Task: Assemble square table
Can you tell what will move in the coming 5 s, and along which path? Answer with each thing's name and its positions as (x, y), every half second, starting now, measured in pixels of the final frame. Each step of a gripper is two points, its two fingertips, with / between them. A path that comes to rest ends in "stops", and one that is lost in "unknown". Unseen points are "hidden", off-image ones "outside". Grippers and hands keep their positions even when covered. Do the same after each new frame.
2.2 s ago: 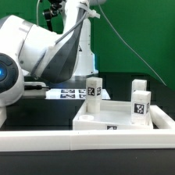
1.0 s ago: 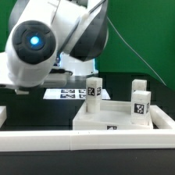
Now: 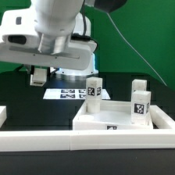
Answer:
white table leg: (39, 77) (44, 82) (49, 85) (56, 84) (72, 85) (78, 84) (81, 85) (83, 90) (85, 95) (87, 97) (88, 99)
gripper: (33, 74)/(45, 75) (36, 76)/(48, 77) (44, 73)/(58, 74) (51, 69)/(65, 70) (63, 70)/(77, 72) (71, 67)/(85, 68) (68, 70)/(82, 70) (73, 73)/(87, 73) (78, 81)/(93, 81) (79, 82)/(93, 83) (81, 86)/(95, 86)

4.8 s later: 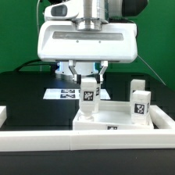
white table leg: (88, 98) (88, 101) (85, 102) (84, 103) (84, 103) (84, 103) (84, 103) (84, 103) (84, 103) (83, 102) (86, 103)
gripper: (81, 84)/(95, 84) (81, 88)/(95, 88) (79, 88)/(97, 88) (72, 88)/(103, 88) (69, 81)/(101, 82) (72, 80)/(103, 78) (65, 89)/(96, 85) (63, 91)/(96, 88) (67, 92)/(92, 89) (72, 91)/(87, 90) (74, 90)/(88, 91)

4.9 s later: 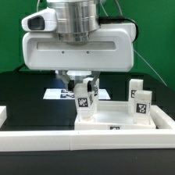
white table leg: (84, 102) (91, 104) (98, 105) (101, 106) (100, 106) (100, 106) (100, 106) (100, 106) (100, 106) (100, 106) (98, 106)
white square tabletop: (113, 118) (114, 117) (121, 119) (120, 119) stops
gripper: (73, 90)/(87, 91) (80, 91)/(92, 93) (88, 90)/(95, 93) (93, 89)/(96, 93) (92, 88)/(97, 95) (91, 89)/(111, 96) (87, 91)/(116, 95) (84, 94)/(118, 95) (84, 95)/(117, 94) (93, 94)/(108, 94) (92, 94)/(105, 96)

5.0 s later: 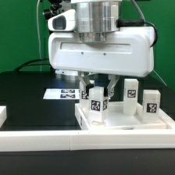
white table leg: (98, 106) (99, 106) (102, 107) stops
gripper: (92, 94)/(105, 96) (96, 94)/(105, 97) (99, 94)/(103, 98) (97, 92)/(106, 100) (91, 92)/(113, 99) (91, 94)/(121, 99) (88, 96)/(121, 97) (86, 97)/(119, 95) (94, 97)/(110, 96) (94, 96)/(109, 97) (93, 97)/(106, 99)

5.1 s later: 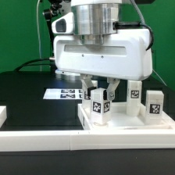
white square tabletop: (122, 120) (125, 120) stops
gripper: (94, 97)/(106, 99) (97, 97)/(103, 100) (98, 96)/(101, 100) (96, 95)/(105, 102) (90, 93)/(116, 98) (87, 96)/(118, 98) (87, 97)/(121, 97) (87, 98)/(118, 96) (95, 98)/(110, 97) (94, 97)/(109, 97) (94, 97)/(107, 99)

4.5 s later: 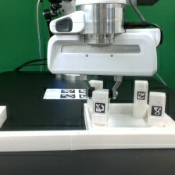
gripper: (94, 97)/(109, 97) (94, 97)/(107, 99) (96, 97)/(105, 100) (98, 97)/(102, 101) (99, 97)/(101, 101) (96, 95)/(106, 103) (90, 96)/(111, 102) (85, 97)/(115, 101) (84, 100)/(117, 101) (89, 100)/(109, 100) (92, 100)/(107, 101)

